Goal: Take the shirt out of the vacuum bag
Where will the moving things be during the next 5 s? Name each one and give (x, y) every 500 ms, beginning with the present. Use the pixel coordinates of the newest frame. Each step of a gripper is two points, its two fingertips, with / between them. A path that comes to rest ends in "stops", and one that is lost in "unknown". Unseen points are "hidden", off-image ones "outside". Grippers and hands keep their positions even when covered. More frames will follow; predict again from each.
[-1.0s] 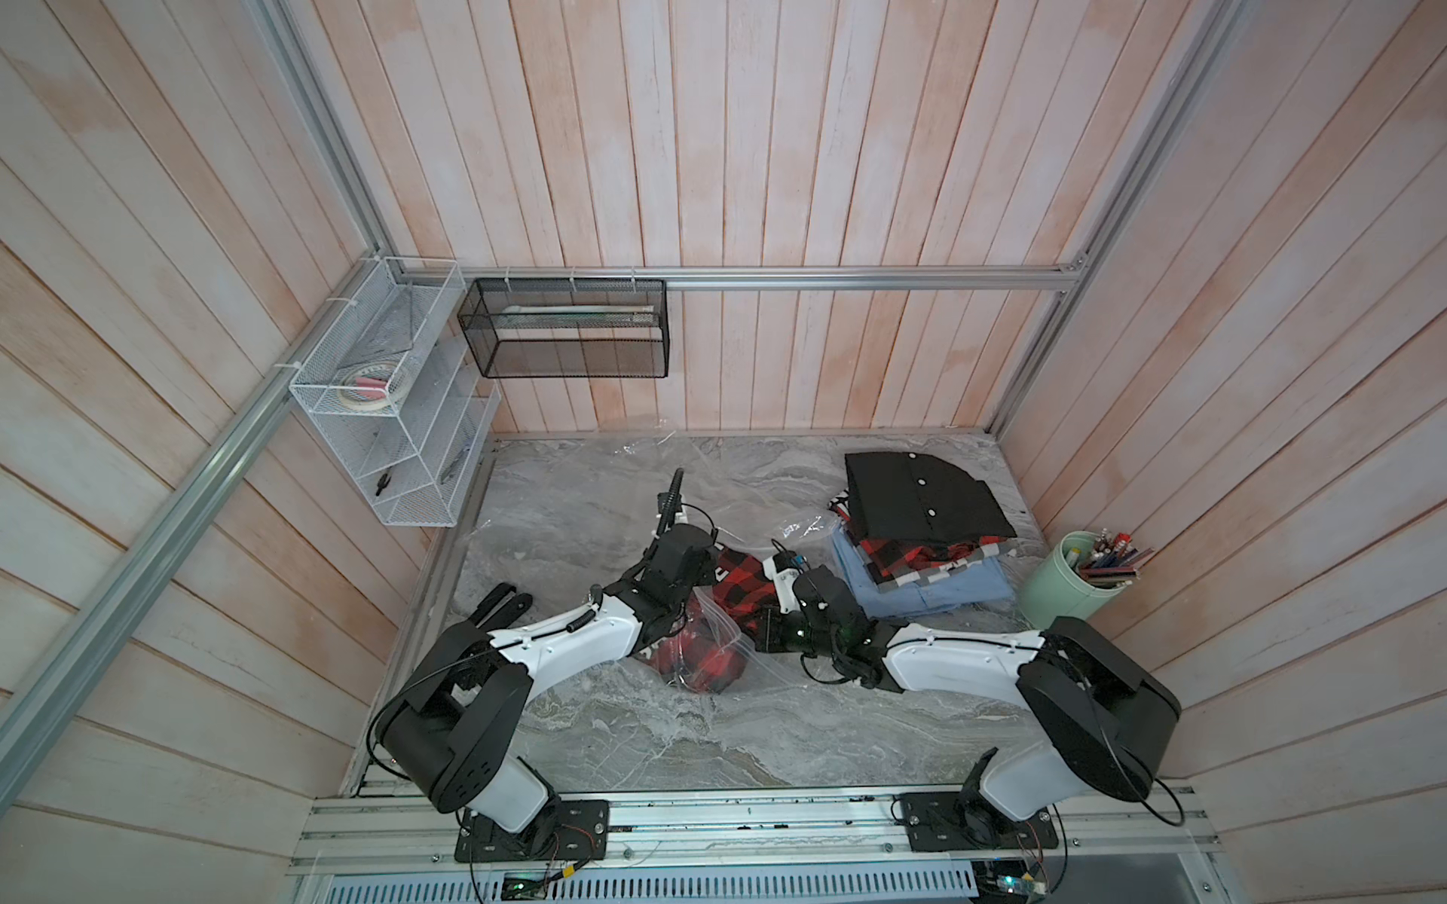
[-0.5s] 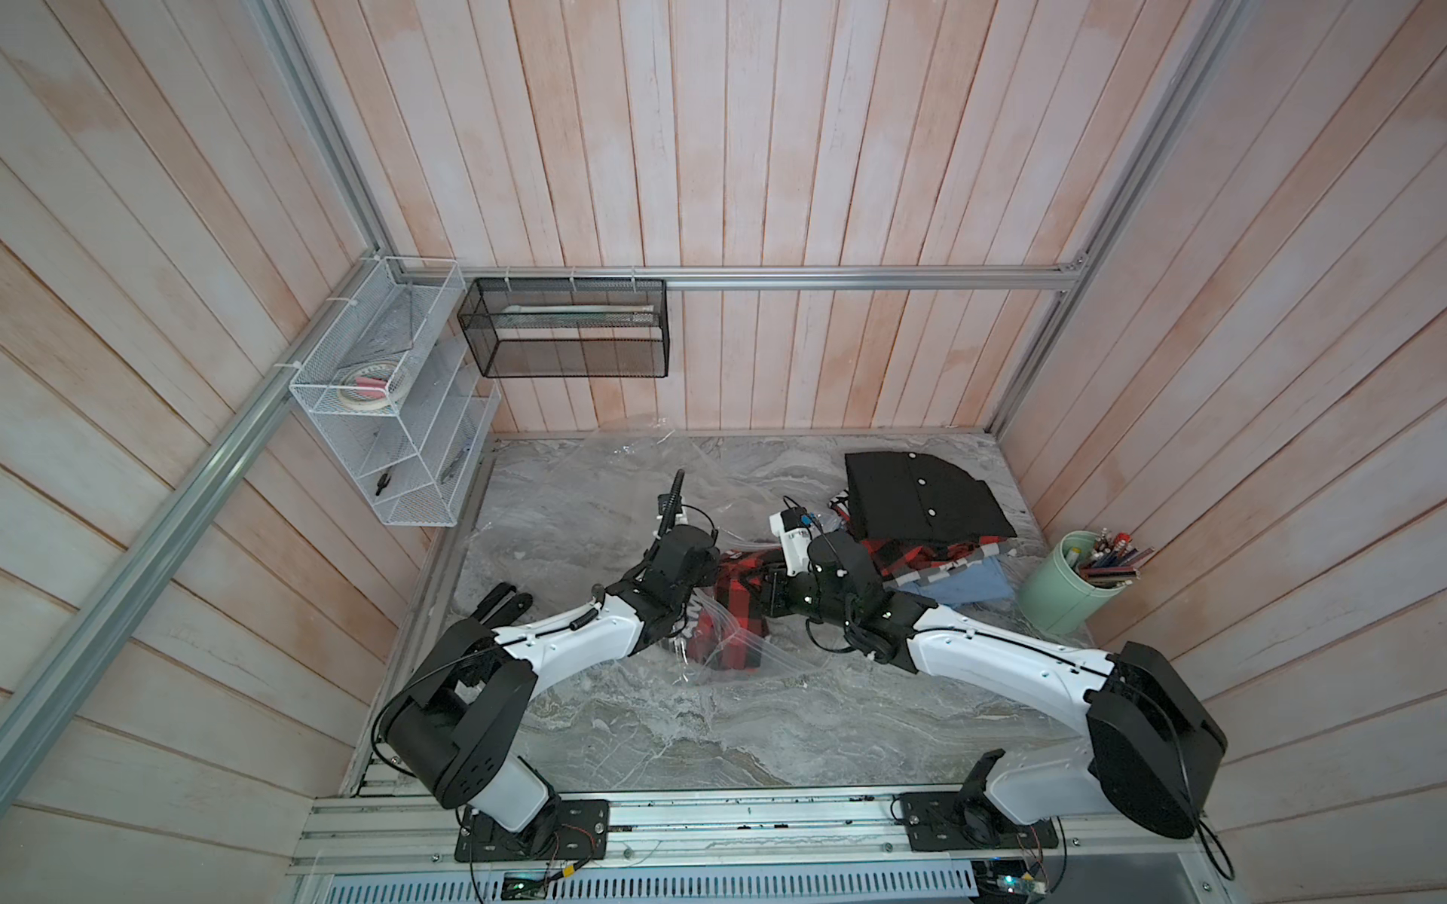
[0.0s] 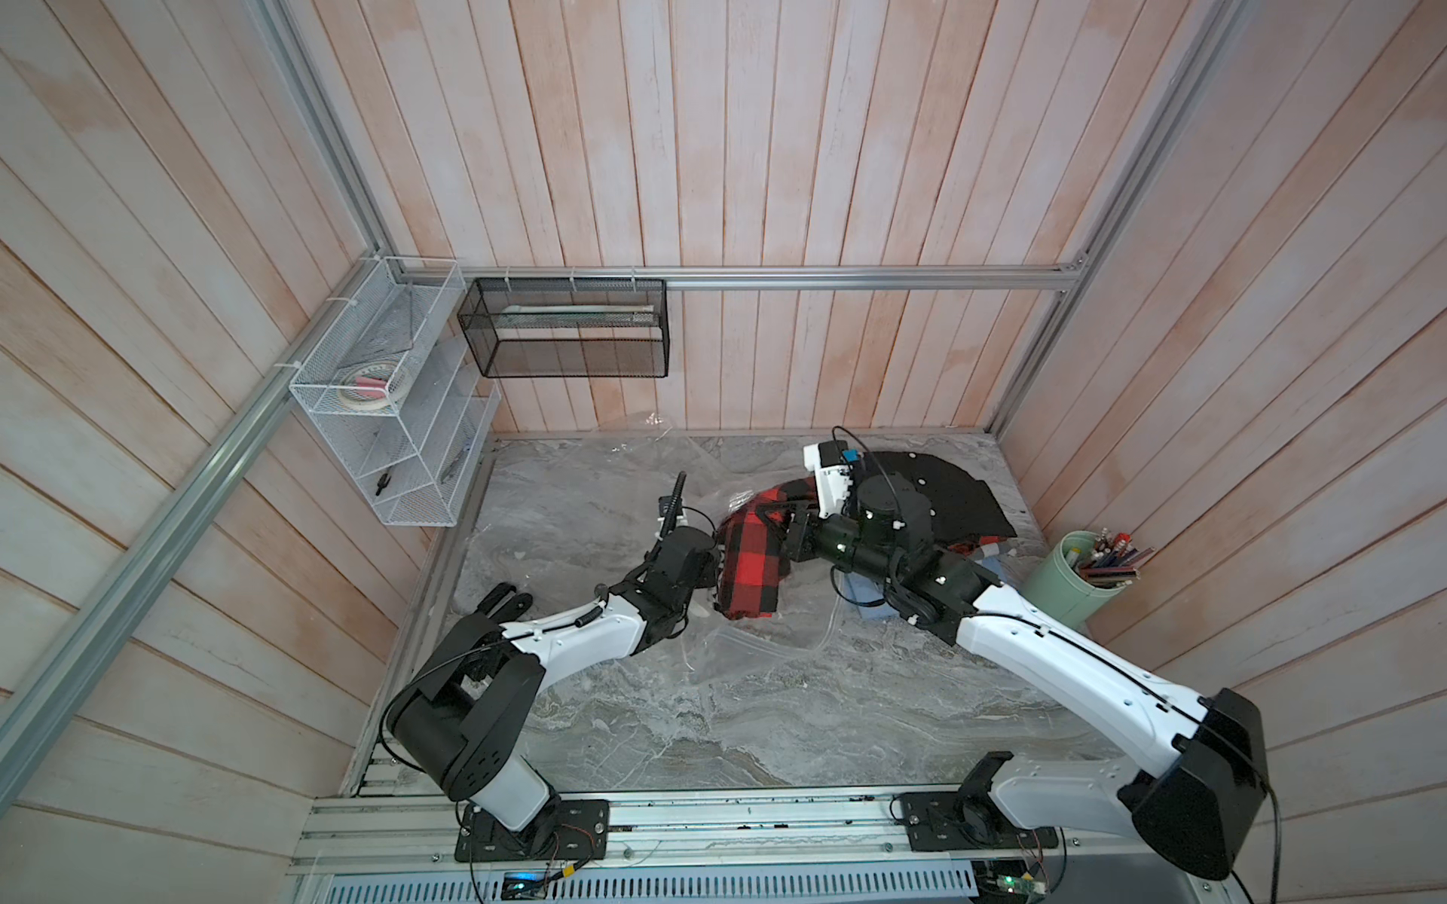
red and black plaid shirt: (757, 545) (842, 471) (911, 413) (919, 422) (913, 440) (913, 462) (913, 481) stops
robot's left gripper: (690, 545)/(691, 545) (691, 548)/(691, 548) (690, 553)/(691, 553) (690, 553)/(691, 553) (691, 555)/(692, 555) (691, 554)/(692, 554) (691, 551)/(692, 551) (691, 551)/(692, 551) (675, 551)/(708, 551) (671, 531)/(725, 532) (623, 514)/(679, 504)
robot's right gripper: (758, 508)/(760, 508) (861, 416)/(863, 416) (940, 371)/(942, 372) (942, 379)/(944, 381) (931, 421)/(933, 422) (952, 479)/(954, 481) (958, 499)/(960, 501) (937, 520)/(940, 523) (923, 508)/(950, 532) (925, 479)/(964, 510) (933, 524)/(989, 547)

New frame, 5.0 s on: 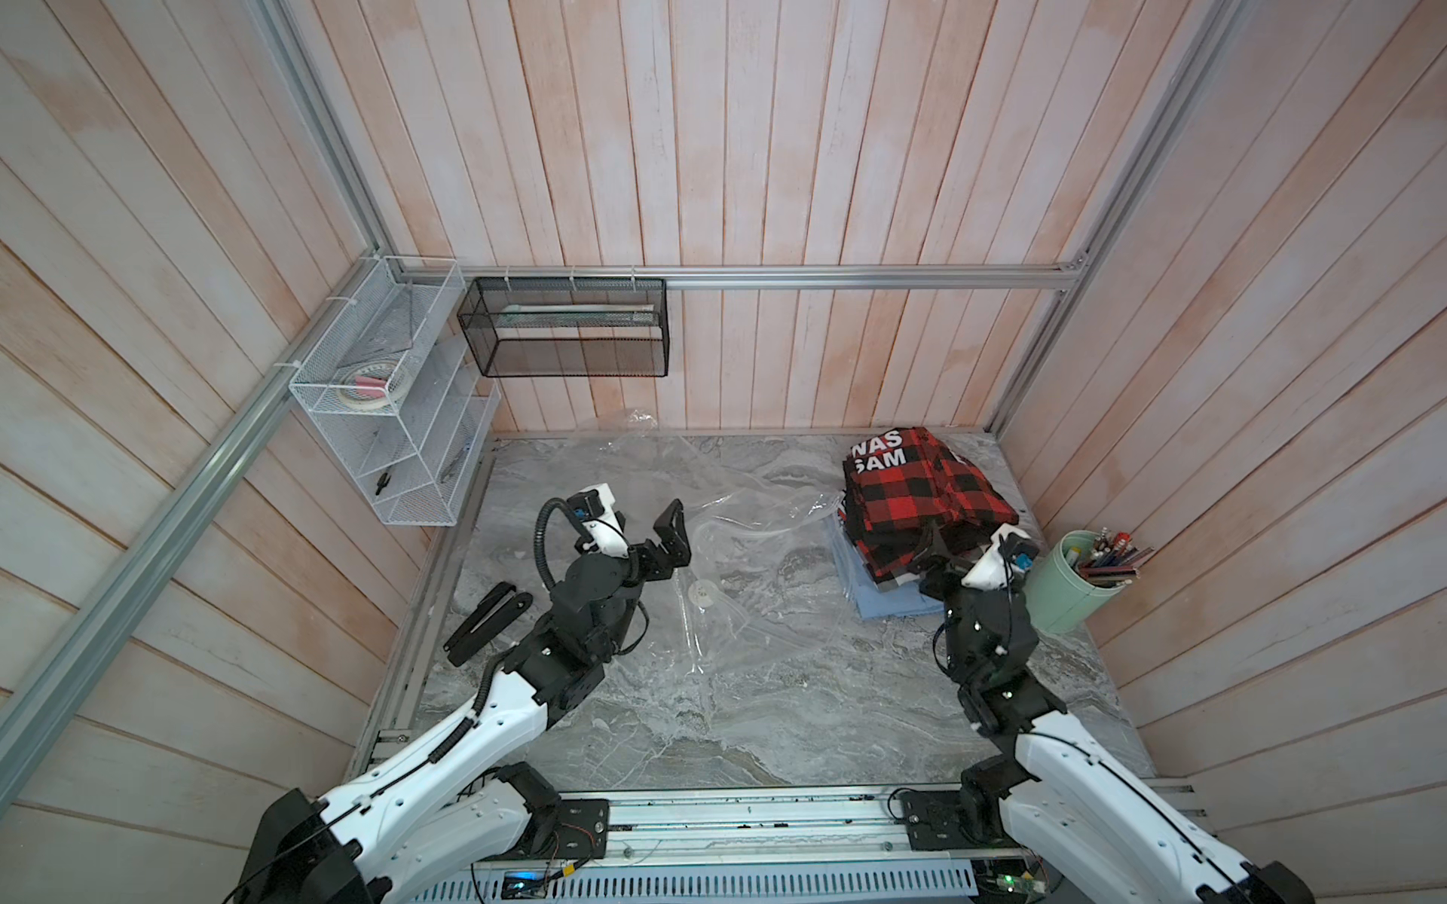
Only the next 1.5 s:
robot's left gripper: (624, 514)/(679, 504) (533, 576)/(592, 561) (501, 576)/(557, 559) (524, 553)/(578, 547)
robot's right gripper: (933, 524)/(989, 547) (935, 565)/(997, 580) (947, 546)/(1009, 564) (942, 543)/(1000, 557)

